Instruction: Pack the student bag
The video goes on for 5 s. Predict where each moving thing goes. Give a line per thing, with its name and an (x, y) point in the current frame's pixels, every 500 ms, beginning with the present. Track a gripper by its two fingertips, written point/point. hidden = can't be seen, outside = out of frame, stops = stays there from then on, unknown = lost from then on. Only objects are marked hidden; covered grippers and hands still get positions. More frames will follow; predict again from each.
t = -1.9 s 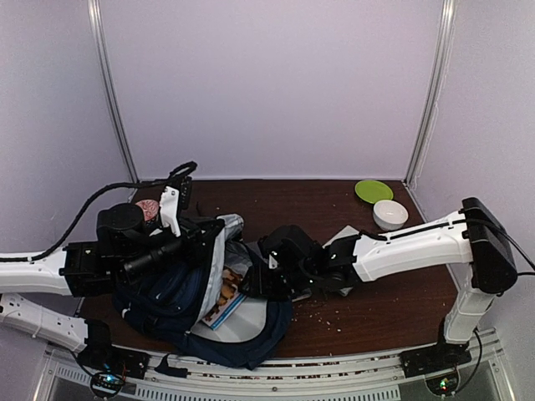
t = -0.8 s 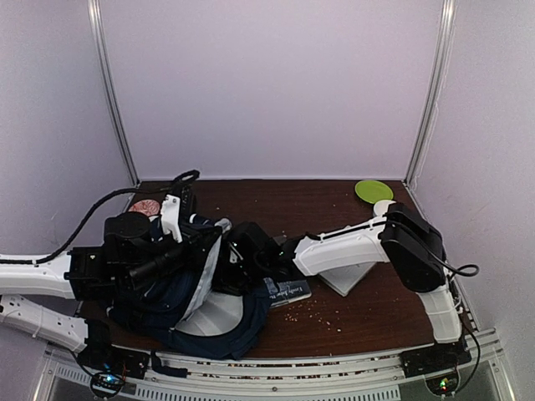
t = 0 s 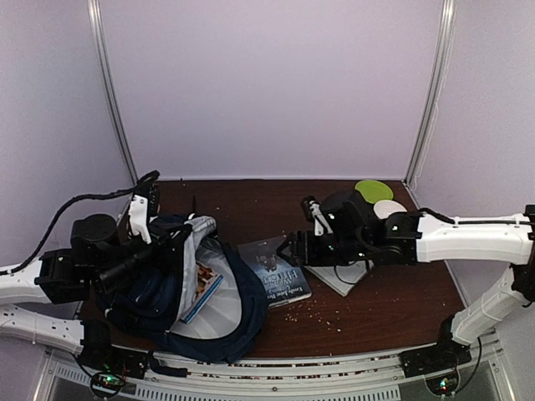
white Great Gatsby book: (344, 260) (344, 260) (344, 260) (344, 260) (344, 260) (344, 260) (344, 260) (344, 262) (343, 269) (342, 276) (342, 276)
robot's left gripper: (190, 228)/(190, 228) (207, 220)/(236, 237) (297, 214)/(322, 227) (316, 228)/(339, 233) (310, 242)/(332, 246) (312, 246)/(331, 249) (313, 251)/(332, 254) (319, 261)/(333, 263) (320, 262)/(334, 264) (311, 263)/(328, 266) (309, 297)/(323, 308)
robot's right gripper: (278, 251)/(300, 252) (341, 250)/(362, 256) (356, 258)/(373, 269) (364, 256)/(379, 268) (371, 235)/(388, 247) (370, 229)/(387, 241) (365, 225)/(382, 236) (360, 233)/(377, 243) (364, 260)/(381, 269) (369, 254)/(388, 263) (343, 226)/(362, 233)

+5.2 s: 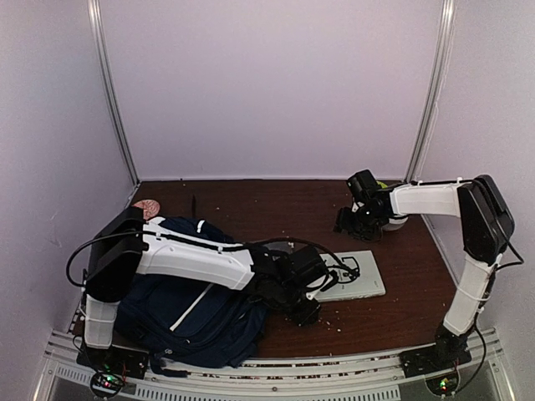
white Great Gatsby book: (342, 276) (344, 277) (358, 291) (358, 286) (357, 285) (354, 284) (346, 285) (338, 287) (336, 286) stops
dark blue Wuthering Heights book: (273, 272) (271, 272) (263, 268) (262, 265) (263, 265) (264, 265) (260, 265) stops
robot's left gripper: (308, 315)/(316, 322) (310, 309)/(316, 314) (319, 303)/(329, 308) (319, 281)/(332, 284) (306, 282)/(324, 286) (317, 271)/(338, 274) (303, 278)/(326, 283) (295, 286)/(318, 290) (304, 290)/(317, 291) stops
robot's right gripper: (335, 229)/(353, 236) (332, 244)/(349, 250) (350, 261)/(366, 270) (346, 276)/(363, 285) (370, 266)/(390, 274) (363, 277)/(378, 284) (353, 287)/(368, 295) (352, 283)/(367, 292) (348, 282)/(358, 290) (352, 289)/(359, 296) (351, 284)/(357, 292)

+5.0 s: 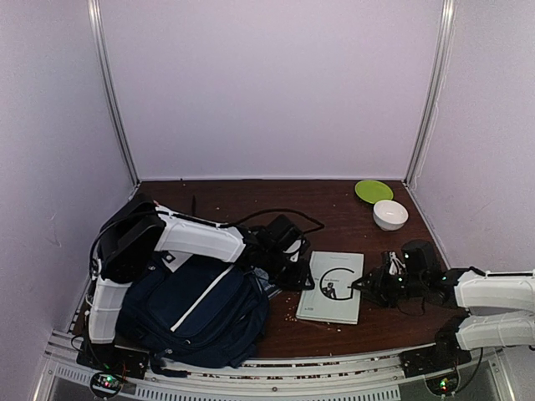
white Great Gatsby book: (332, 287) (329, 283) (326, 282) (324, 279) (323, 277) (323, 277) (323, 277) (322, 277) (319, 277) (318, 272) (325, 271)
robot's left gripper: (303, 289)/(316, 289) (301, 288)/(315, 287) (298, 286)/(312, 285) (297, 284)/(311, 283) (310, 278)/(333, 280) (301, 267)/(328, 285) (306, 277)/(324, 310) (309, 288)/(321, 321) (312, 285)/(322, 312) (317, 283)/(320, 291) (322, 282)/(325, 290)
robot's right gripper: (351, 285)/(357, 293) (349, 276)/(355, 285) (346, 282)/(350, 288) (347, 279)/(349, 282) (345, 275)/(346, 278) (344, 276)/(346, 279) (343, 276)/(344, 279) (342, 276)/(343, 279) (339, 277)/(341, 280) (340, 262)/(345, 274) (339, 258)/(347, 277)

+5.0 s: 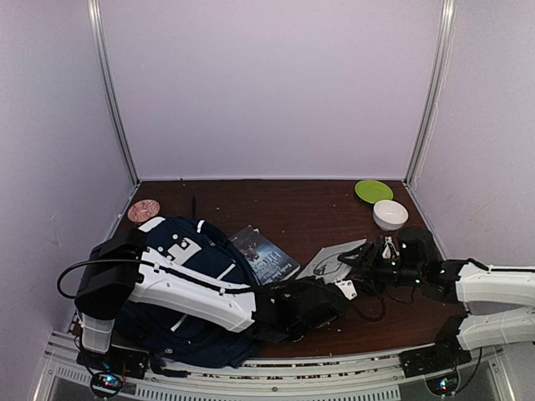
white Great Gatsby book: (325, 271) (333, 263) (343, 243) (338, 260) (322, 269) (305, 233) (291, 201) (305, 210) (320, 223) (328, 241) (336, 257)
robot's left gripper: (322, 282)/(326, 290) (319, 279)/(329, 305) (268, 229)/(297, 263) (280, 224)/(294, 240) (303, 238)/(304, 246) (287, 232)/(288, 233) (251, 173)/(252, 172) (255, 175)/(255, 173) (207, 233)/(231, 232) (209, 285)/(238, 309) (206, 295)/(227, 318)
robot's right gripper: (338, 258)/(346, 278) (340, 267)/(342, 271) (353, 248)/(357, 249) (361, 270)/(359, 268) (347, 284)/(344, 281) (366, 246)/(355, 236) (356, 235)/(344, 234) (327, 225)/(325, 226) (352, 238)/(352, 238) (360, 267)/(362, 266) (359, 268)/(362, 268)

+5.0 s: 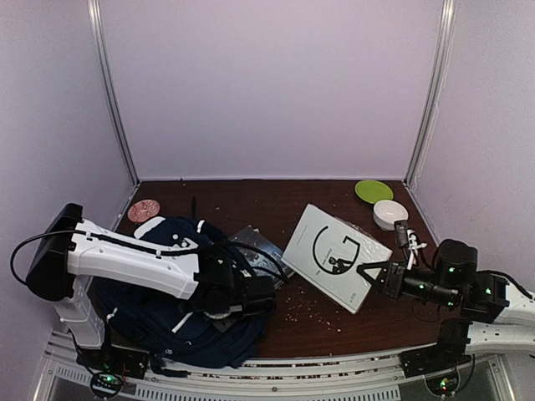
navy blue backpack: (182, 293) (183, 290) (180, 285) (179, 283) (180, 283) (179, 283) (178, 283) (179, 286) (182, 292) stops
white Great Gatsby book: (336, 257) (330, 252) (289, 266) (240, 274) (191, 278) (181, 277) (187, 278) (190, 280) hidden hidden hidden
robot's left gripper: (206, 295)/(227, 318) (202, 266)/(202, 266) (174, 239)/(174, 239) (175, 237)/(175, 237) (178, 241)/(178, 241) (172, 240)/(172, 240) (160, 233)/(160, 233) (156, 239)/(158, 240) (134, 232)/(162, 238) (204, 198)/(236, 201) (235, 202)/(260, 202)
robot's right gripper: (359, 268)/(362, 268) (356, 262)/(359, 262) (314, 269)/(316, 271) (258, 267)/(261, 271) (205, 271)/(209, 275) (179, 266)/(196, 285) (189, 241)/(217, 257) (274, 227)/(303, 234) (283, 243)/(311, 244) (284, 240)/(308, 245) (287, 260)/(307, 273)

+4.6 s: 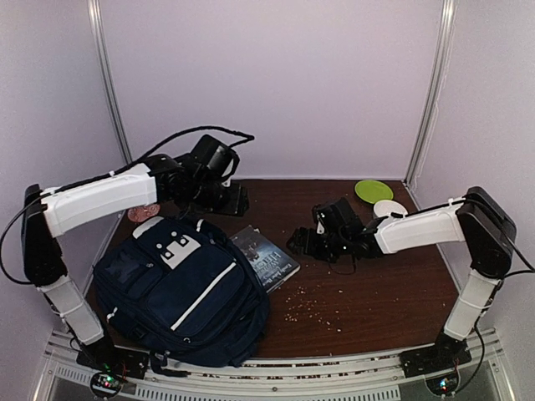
dark blue Wuthering Heights book: (257, 261) (257, 261) (255, 259) (270, 261) (290, 265) (306, 271) (313, 281) (314, 284) (312, 283) (306, 285) (302, 288)
robot's left gripper: (222, 204)/(253, 207) (235, 202)/(259, 201) (230, 221)/(253, 220) (239, 230)/(255, 229) (268, 235)/(282, 232) (273, 257)/(287, 256) (285, 249)/(302, 250) (279, 267)/(289, 268) (286, 265)/(288, 265) (292, 263)/(292, 263) (294, 265)/(295, 265)
robot's right gripper: (287, 245)/(311, 251) (280, 256)/(297, 272) (272, 260)/(286, 278) (272, 256)/(285, 274) (315, 249)/(327, 268) (332, 248)/(349, 263) (349, 266)/(369, 278) (347, 275)/(365, 288) (336, 272)/(350, 288) (335, 285)/(341, 295) (336, 282)/(336, 282)

